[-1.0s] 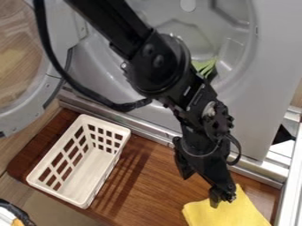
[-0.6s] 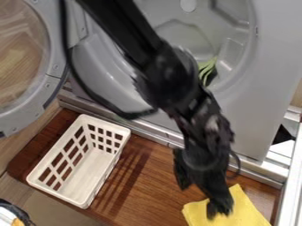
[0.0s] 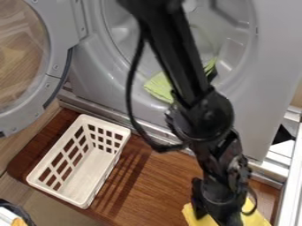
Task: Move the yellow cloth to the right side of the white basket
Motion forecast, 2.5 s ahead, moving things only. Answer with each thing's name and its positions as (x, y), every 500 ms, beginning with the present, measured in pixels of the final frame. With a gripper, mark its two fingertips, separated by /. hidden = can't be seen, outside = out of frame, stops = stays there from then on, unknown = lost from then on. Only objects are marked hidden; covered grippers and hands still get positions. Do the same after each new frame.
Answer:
yellow cloth: (227, 221) (224, 220) (205, 209) (186, 198) (169, 190) (156, 184)
black robot gripper: (199, 218)/(227, 224) (198, 220)/(225, 224) (178, 207)/(203, 219) (158, 193)/(181, 213) (141, 187)/(164, 207) (127, 184)/(152, 201)

